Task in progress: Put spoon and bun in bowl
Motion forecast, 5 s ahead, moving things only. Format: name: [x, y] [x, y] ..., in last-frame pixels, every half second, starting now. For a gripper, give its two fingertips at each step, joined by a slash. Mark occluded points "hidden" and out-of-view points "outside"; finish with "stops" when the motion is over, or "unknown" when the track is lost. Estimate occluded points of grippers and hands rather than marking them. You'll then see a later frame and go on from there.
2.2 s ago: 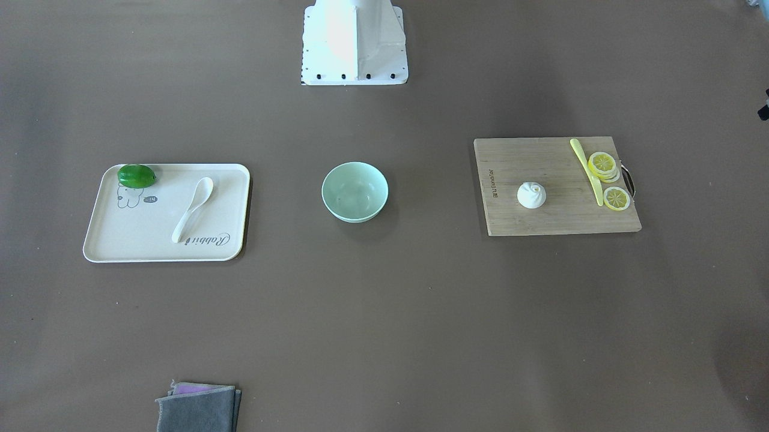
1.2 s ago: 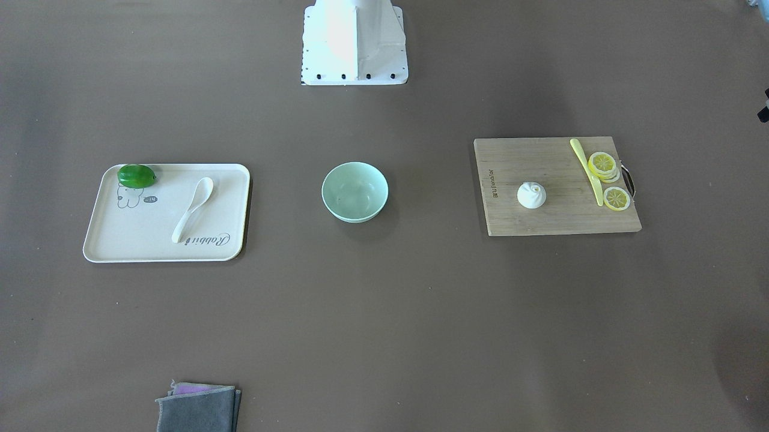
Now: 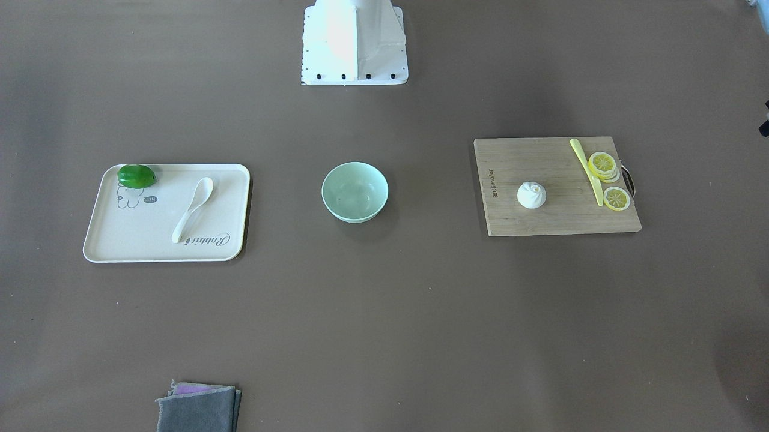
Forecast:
white spoon: [195, 208] [195, 208] [195, 208] [195, 208] [195, 208] [194, 208] [196, 208] [250, 206] [303, 205] [341, 204] [350, 204]
robot's left gripper: outside/[765, 134] outside/[758, 140] outside/[744, 141] outside/[740, 142] outside/[740, 143] outside/[740, 144] outside/[742, 149] outside/[742, 151] outside/[742, 151] outside/[742, 152] [768, 173]/[726, 167]
robot's right gripper: outside outside [77, 184]/[34, 186] [161, 199]/[120, 196] [192, 204]/[157, 200] [201, 218]/[171, 214] [196, 217]/[190, 216] [239, 212]/[232, 211] [310, 209]/[304, 208] [344, 220]/[333, 216] [336, 206]/[300, 197]

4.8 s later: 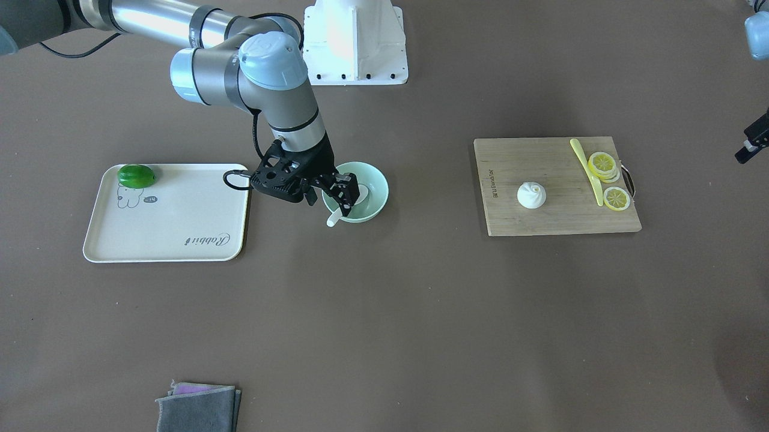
white bun: [531, 194] [531, 194] [531, 194] [529, 194] [526, 194] [515, 191] [458, 180] [414, 185] [372, 195] [366, 192] [365, 192]
robot's left gripper: outside/[740, 160] [708, 188]/[668, 184] [610, 197]/[569, 195] [566, 191]/[529, 188] [552, 192]/[520, 188] [525, 189]/[519, 188] [468, 177]/[462, 176] [394, 170]/[390, 169] [377, 180]/[357, 174] [422, 180]/[381, 167] [531, 194]/[486, 181]
robot's right gripper: [346, 215]/[317, 206] [290, 198]/[250, 189] [207, 201]/[165, 195] [170, 201]/[128, 194] [165, 201]/[123, 195] [160, 203]/[118, 195] [124, 201]/[82, 194] [77, 197]/[33, 192] [70, 196]/[27, 191] [59, 198]/[14, 193] outside

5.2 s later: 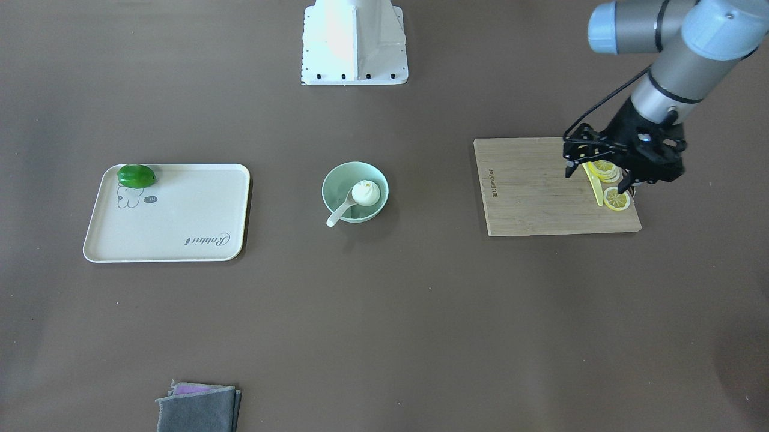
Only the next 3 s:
robot's left gripper: [613, 191]/[566, 176] [742, 167]/[694, 152] [762, 148]/[718, 136] outside/[737, 136] outside/[744, 137] stops

